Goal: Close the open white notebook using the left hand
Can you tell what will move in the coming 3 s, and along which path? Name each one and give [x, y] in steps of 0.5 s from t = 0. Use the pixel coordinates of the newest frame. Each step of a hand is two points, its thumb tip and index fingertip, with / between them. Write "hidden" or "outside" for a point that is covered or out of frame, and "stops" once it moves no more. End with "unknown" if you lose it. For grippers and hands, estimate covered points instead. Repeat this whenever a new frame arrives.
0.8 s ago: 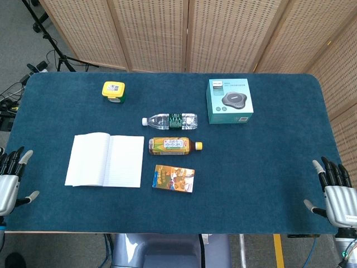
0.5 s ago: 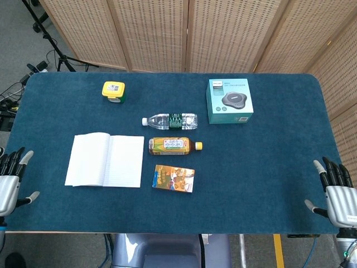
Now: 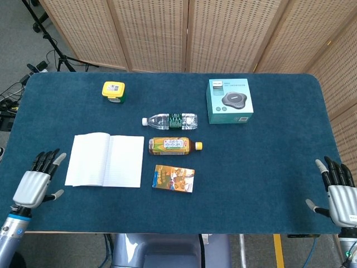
white notebook: [105, 160] [105, 160] [106, 160] [108, 158] [112, 153] [120, 153] [127, 157]
left robot hand: [62, 191]/[65, 154] [78, 189]/[83, 157] [80, 187]/[85, 155] [81, 182]/[87, 153] [84, 171]/[95, 153] [101, 169]/[119, 163] [116, 175]/[137, 175]

